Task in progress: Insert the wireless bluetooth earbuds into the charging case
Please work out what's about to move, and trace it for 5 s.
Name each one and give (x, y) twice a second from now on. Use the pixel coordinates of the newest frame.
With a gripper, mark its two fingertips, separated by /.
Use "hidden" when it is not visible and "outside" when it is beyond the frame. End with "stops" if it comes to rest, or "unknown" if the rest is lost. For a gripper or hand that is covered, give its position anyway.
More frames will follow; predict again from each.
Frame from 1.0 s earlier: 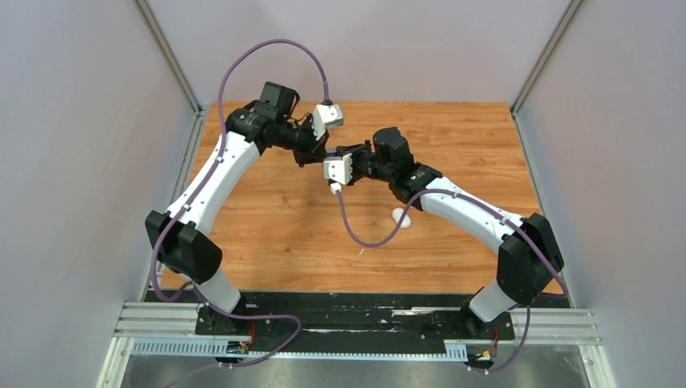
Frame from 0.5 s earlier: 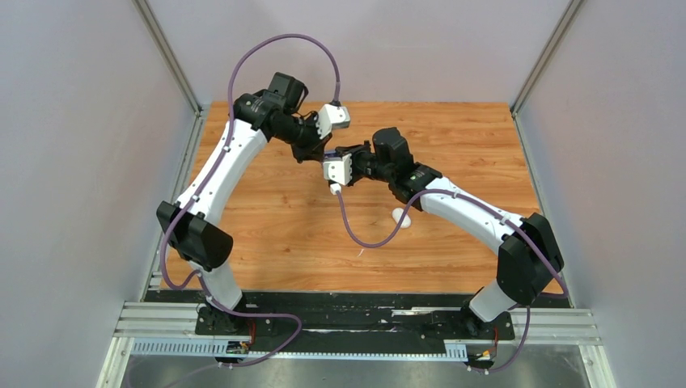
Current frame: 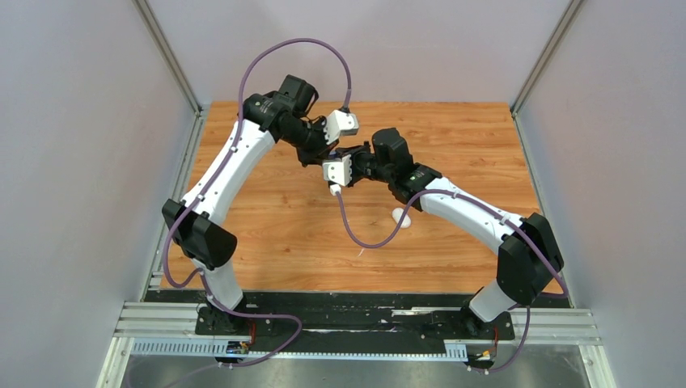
purple charging case: (329, 159) hidden hidden hidden hidden hidden hidden hidden (323, 148) (326, 130) (325, 123)
robot's left gripper: (328, 164)/(328, 164) (329, 160)/(329, 160) (331, 158)/(331, 158) (327, 162)/(327, 162) (330, 163)/(330, 163) (329, 164)/(329, 164) (326, 161)/(327, 165) (319, 139)/(324, 159) (270, 112)/(291, 126) (309, 123)/(318, 139) (324, 127)/(328, 137)
robot's right gripper: (336, 154)/(336, 152) (336, 155)/(336, 153) (336, 154)/(336, 152) (335, 153)/(335, 151) (335, 154)/(335, 152) (335, 155)/(335, 153) (334, 155)/(334, 154) (333, 153)/(333, 151) (335, 137)/(336, 135) (337, 113)/(338, 112) (333, 120)/(334, 118)

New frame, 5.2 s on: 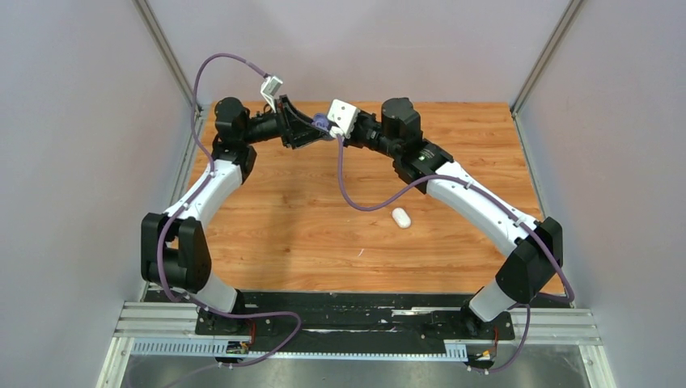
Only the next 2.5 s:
purple charging case: (322, 124) (324, 124) (328, 132) (332, 146) stops
robot's left gripper: (326, 128)/(328, 133) (329, 131)/(330, 134) (331, 137)/(331, 141) (334, 153)/(334, 159) (333, 150)/(335, 155) (325, 154)/(329, 156)
robot's right gripper: (332, 120)/(333, 118) (332, 121)/(334, 117) (340, 130)/(350, 108) (338, 169)/(343, 139) (333, 173)/(336, 145) (345, 170)/(361, 144)

